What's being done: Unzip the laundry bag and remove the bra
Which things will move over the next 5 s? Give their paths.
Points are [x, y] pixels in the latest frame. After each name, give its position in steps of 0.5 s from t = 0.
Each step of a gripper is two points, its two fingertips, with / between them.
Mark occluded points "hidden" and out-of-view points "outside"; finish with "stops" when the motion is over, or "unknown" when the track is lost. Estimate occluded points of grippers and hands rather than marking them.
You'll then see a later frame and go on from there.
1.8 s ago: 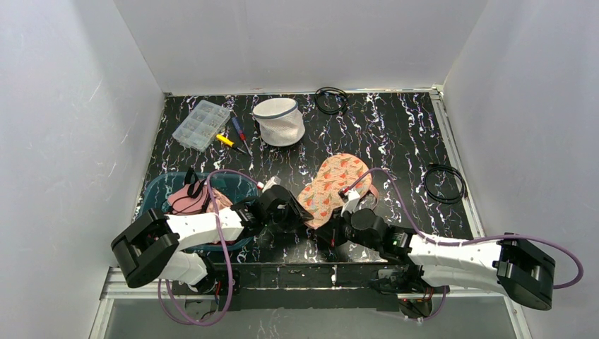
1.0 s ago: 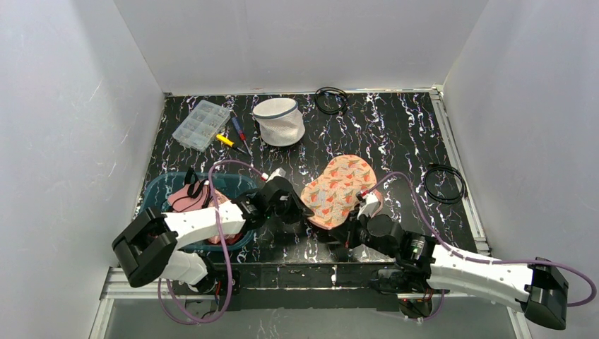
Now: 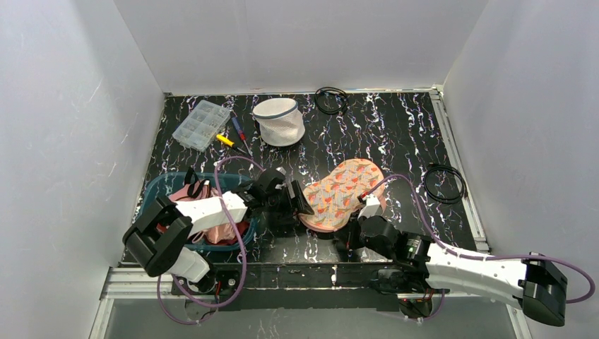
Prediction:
peach patterned zip laundry bag: [342, 195] [340, 198] [339, 201] [339, 203] [338, 202] [340, 203] [340, 209] [340, 212] [341, 216] [342, 219] [330, 211]
robot's left gripper: [296, 221]/[313, 213] [301, 232]/[318, 222] [303, 227]/[307, 225] [303, 223]/[305, 222] [301, 221]/[302, 220] [299, 211]/[302, 209] [291, 235]/[310, 226] [303, 235]/[319, 227] [308, 229]/[312, 227] [308, 225]/[309, 224] [296, 218]/[297, 217]
robot's right gripper: [335, 233]/[335, 233] [322, 237]/[322, 237] [321, 236]/[321, 236] [328, 236]/[328, 236] [335, 233]/[335, 233] [337, 232]/[337, 232] [333, 236]/[333, 236] [326, 237]/[326, 237] [326, 235]/[326, 235] [332, 235]/[332, 235] [338, 236]/[338, 236]

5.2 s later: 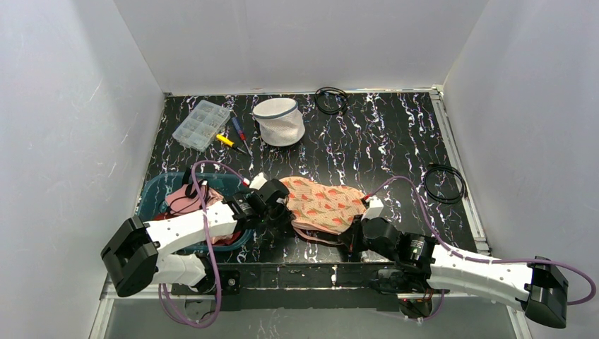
peach patterned zip laundry bag: [324, 207] [321, 208] [315, 207] [312, 207] [312, 207] [314, 208] [316, 206] [316, 201] [315, 196] stops
robot's left gripper: [291, 217]/[293, 216] [285, 226]/[304, 215] [299, 235]/[320, 225] [310, 232]/[330, 219] [306, 228]/[316, 220] [309, 223]/[310, 222] [300, 216]/[301, 215] [298, 214]/[314, 208] [300, 230]/[322, 222] [309, 234]/[328, 224] [312, 226]/[320, 222]
robot's right gripper: [340, 236]/[340, 236] [336, 237]/[336, 237] [327, 234]/[327, 234] [325, 233]/[325, 233] [324, 233]/[324, 233] [329, 234]/[329, 234] [339, 234]/[339, 234] [338, 235]/[338, 235] [329, 237]/[329, 237] stops

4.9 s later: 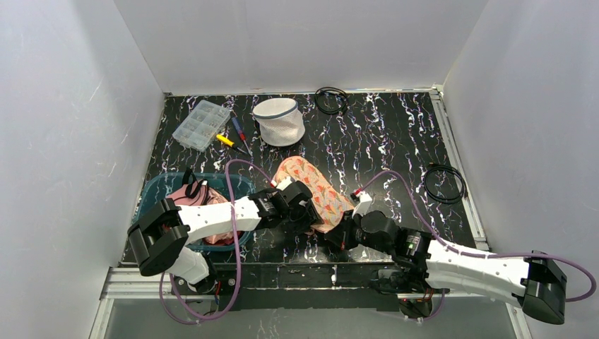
peach patterned zip laundry bag: [312, 194] [316, 194] [319, 193] [321, 193] [317, 191] [314, 190] [317, 190] [325, 191] [331, 192] stops
robot's left gripper: [310, 228]/[322, 221] [315, 222]/[316, 221] [311, 217]/[313, 216] [305, 216]/[318, 210] [299, 232]/[319, 223] [306, 236]/[326, 226] [305, 228]/[316, 220] [308, 221]/[309, 220] [308, 216]/[309, 216] [294, 226]/[312, 216] [299, 237]/[320, 227]
robot's right gripper: [325, 235]/[325, 235] [331, 235]/[331, 235] [343, 234]/[343, 234] [343, 233]/[343, 233] [332, 236]/[332, 236] [323, 232]/[323, 232] [322, 230]/[322, 230] [328, 232]/[328, 232] [342, 232]/[342, 232] [337, 233]/[337, 233] [328, 234]/[328, 234]

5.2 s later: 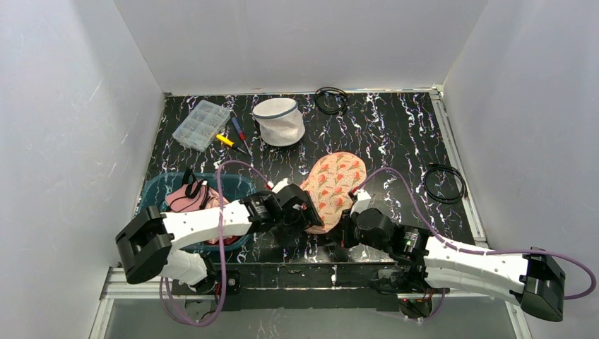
peach patterned zip laundry bag: [332, 192] [340, 193] [342, 198] [340, 202] [337, 204] [335, 204] [320, 196] [317, 194] [318, 194] [318, 194] [328, 197]
red bra: hidden hidden hidden hidden hidden hidden hidden hidden hidden [313, 198] [327, 198]
robot's left gripper: [302, 234]/[322, 223] [308, 225]/[312, 222] [310, 222]/[311, 221] [302, 222]/[304, 221] [292, 229]/[306, 219] [271, 226]/[291, 220] [261, 226]/[280, 221] [250, 225]/[270, 222] [222, 232]/[241, 226] [222, 234]/[240, 228] [244, 224]/[264, 220]
robot's right gripper: [327, 234]/[327, 234] [327, 233]/[327, 233] [332, 233]/[332, 233] [338, 234]/[338, 234] [332, 231]/[351, 231] [340, 219]/[361, 225] [337, 207]/[350, 207] [312, 194]/[335, 183] [284, 223]/[297, 209] [296, 207]/[296, 207] [361, 208]/[365, 208]

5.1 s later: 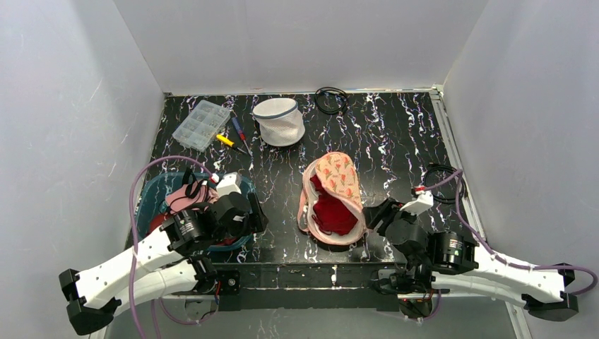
peach patterned zip laundry bag: [332, 199] [332, 198] [333, 198] [333, 199] [343, 200] [358, 200] stops
teal plastic bin of garments: [196, 212] [196, 212] [196, 212] [196, 212] [196, 212] [196, 212] [196, 212] [196, 212] [196, 212] [196, 212] [206, 219]
robot's left gripper: [247, 224]/[267, 220] [251, 223]/[271, 219] [247, 227]/[267, 222] [246, 229]/[266, 224] [249, 229]/[269, 224] [247, 222]/[267, 218] [232, 216]/[254, 212] [223, 218]/[246, 211] [210, 225]/[233, 215] stops
robot's right gripper: [364, 208]/[380, 212] [329, 203]/[354, 196] [305, 215]/[319, 205] [318, 201]/[318, 201] [390, 183]/[391, 183] [371, 168]/[395, 171] [347, 213]/[365, 214] [324, 198]/[340, 195] [251, 192]/[266, 179] [238, 192]/[248, 173] [250, 191]/[252, 187]

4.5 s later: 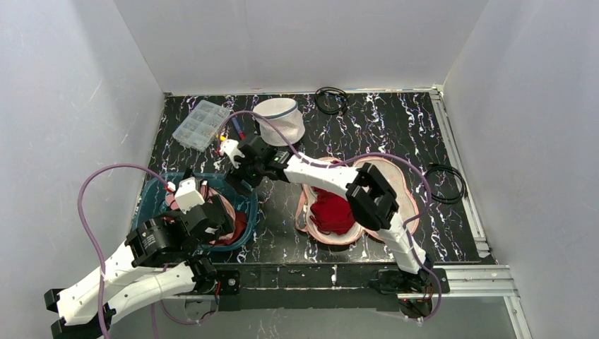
teal plastic bin of garments: [196, 212] [206, 219] [224, 214] [250, 185] [246, 179] [244, 179] [242, 180] [236, 183] [231, 186] stops
robot's left gripper: [207, 227]/[231, 218] [209, 226]/[233, 218] [210, 225]/[233, 217] [201, 219]/[223, 206] [201, 223]/[223, 209] [198, 226]/[220, 212] [201, 227]/[223, 217] [206, 226]/[228, 216] [207, 225]/[229, 217] [264, 212]/[286, 213] [298, 209]/[318, 209]
robot's right gripper: [238, 192]/[248, 174] [250, 191]/[253, 187] [275, 197]/[279, 195] [300, 195]/[305, 196] [286, 203]/[290, 205] [262, 213]/[287, 214] [283, 186]/[301, 183] [264, 206]/[273, 205] [248, 217]/[268, 214] [331, 202]/[353, 197] [344, 195]/[363, 199]

